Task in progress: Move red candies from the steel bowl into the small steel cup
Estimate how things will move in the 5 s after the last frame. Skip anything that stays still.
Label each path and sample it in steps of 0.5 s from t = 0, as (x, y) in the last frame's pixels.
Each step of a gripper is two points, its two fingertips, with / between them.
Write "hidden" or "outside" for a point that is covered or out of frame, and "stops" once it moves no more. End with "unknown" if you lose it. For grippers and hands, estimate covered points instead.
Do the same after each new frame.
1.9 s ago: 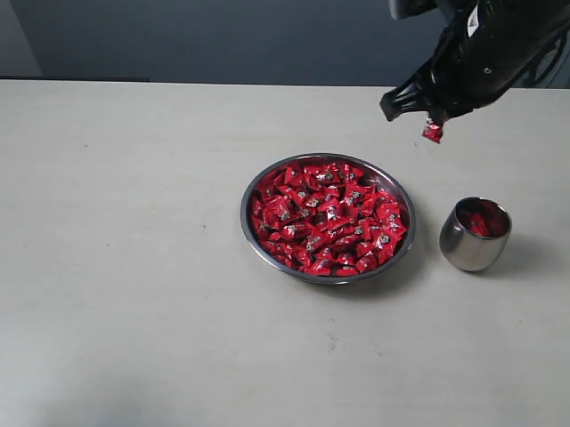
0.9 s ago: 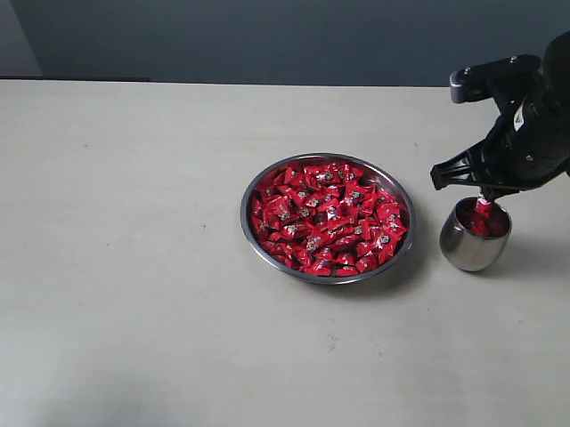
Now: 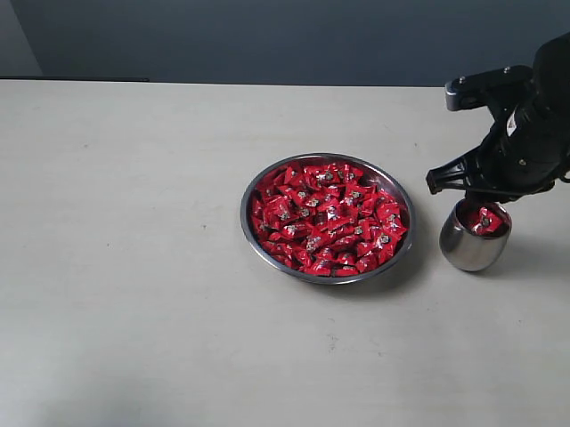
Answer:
red wrapped candy: (332, 211) (332, 211) (332, 211) hidden hidden (381, 159) (509, 117) hidden hidden (486, 214) (489, 226)
robot's right gripper: (470, 204)/(502, 197) (376, 174)/(404, 170) (326, 201)/(349, 197) (319, 218)/(341, 211) (327, 218)/(340, 214) (364, 159)/(379, 153) (469, 104)/(490, 97) outside (493, 182)/(513, 178) (476, 202)/(494, 198) (471, 204)/(499, 198)

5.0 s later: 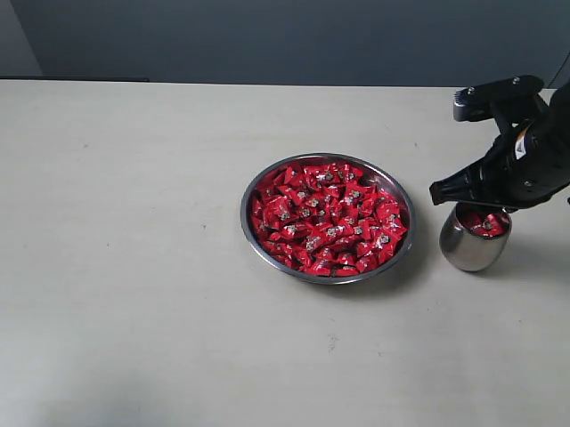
red wrapped candy: (305, 212) (305, 212) (305, 212) (306, 213) (319, 199) (348, 164) (394, 154) (463, 184) (470, 211) (474, 214) (476, 213)
robot's right gripper: (471, 204)/(499, 198) (399, 142)/(424, 141) (313, 190)/(333, 185) (300, 210)/(319, 203) (309, 207)/(311, 207) (313, 179)/(313, 179) (443, 118)/(443, 118) (490, 178)/(491, 178) (478, 206)/(478, 206) (485, 212)/(487, 212) (475, 193)/(505, 192)

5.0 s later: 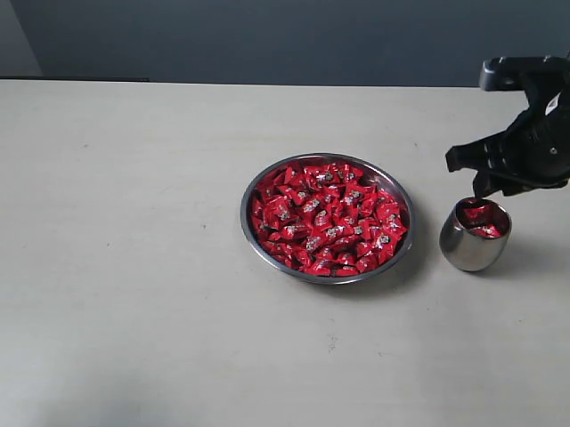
red wrapped candy: (281, 210) (281, 210) (281, 210) (281, 210) (281, 210) (280, 199) (327, 155) (436, 169) (475, 198) (471, 215) (471, 216)
robot's right gripper: (475, 193)/(505, 192) (391, 152)/(414, 155) (284, 179)/(303, 176) (277, 208)/(296, 203) (264, 214)/(283, 208) (285, 212)/(285, 212) (323, 154)/(324, 153) (456, 154)/(456, 153) (483, 196)/(484, 196) (469, 210)/(495, 208) (452, 169)/(483, 169)

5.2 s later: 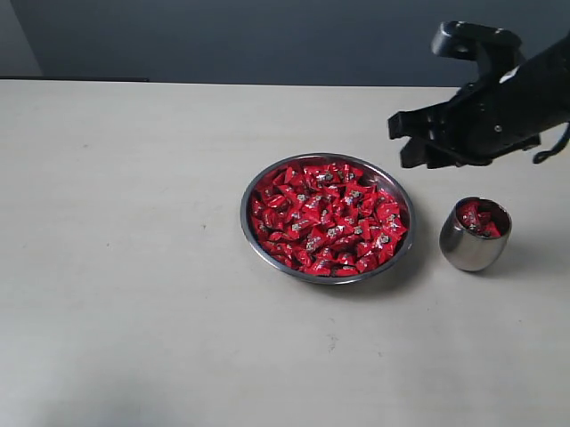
red wrapped candy: (273, 220) (273, 220) (273, 220) (273, 220) (273, 220) (273, 219) (298, 196) (404, 174) (492, 209) (497, 216) (493, 222)
robot's right gripper: (396, 161)/(422, 162) (278, 184)/(300, 179) (260, 211)/(281, 206) (252, 214)/(273, 206) (252, 213)/(273, 206) (260, 221)/(272, 217) (268, 188)/(280, 183) (416, 155)/(432, 153) (488, 198)/(505, 198) (490, 196)/(508, 196) (484, 193)/(513, 193)

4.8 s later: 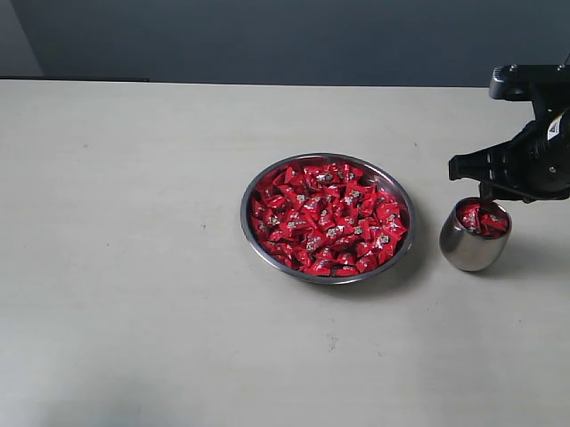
red wrapped candy: (295, 226) (295, 226) (295, 226) (294, 227) (286, 226) (280, 225) (296, 194) (344, 157) (449, 146) (486, 185) (480, 208)
robot's right gripper: (483, 193)/(514, 193) (437, 176)/(464, 177) (303, 222)/(324, 220) (293, 220)/(314, 220) (286, 226)/(307, 227) (280, 219)/(284, 219) (282, 207)/(282, 207) (335, 146)/(335, 146) (459, 134)/(459, 134) (513, 189)/(513, 189) (489, 208)/(489, 208)

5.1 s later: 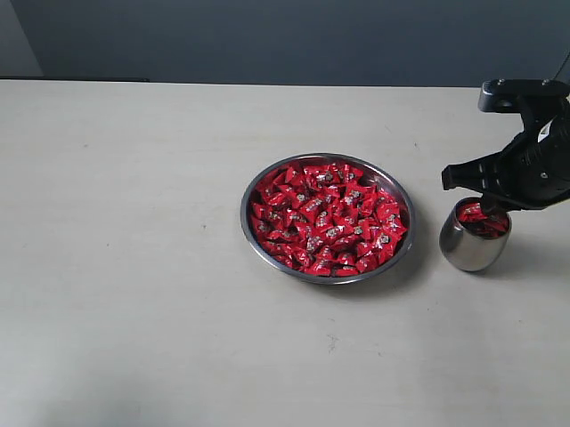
red wrapped candy: (327, 177) (327, 177) (327, 177) (327, 177) (327, 177) (327, 177) (327, 177) (326, 178) (320, 178) (322, 168) (338, 150)
robot's right gripper: (488, 208)/(489, 208) (477, 211)/(502, 211) (481, 202)/(508, 201) (466, 159)/(493, 161) (356, 164)/(377, 165) (322, 140)/(340, 140) (320, 165)/(337, 165) (325, 165)/(333, 164) (319, 181)/(337, 180) (320, 167)/(321, 167) (344, 156)/(344, 156)

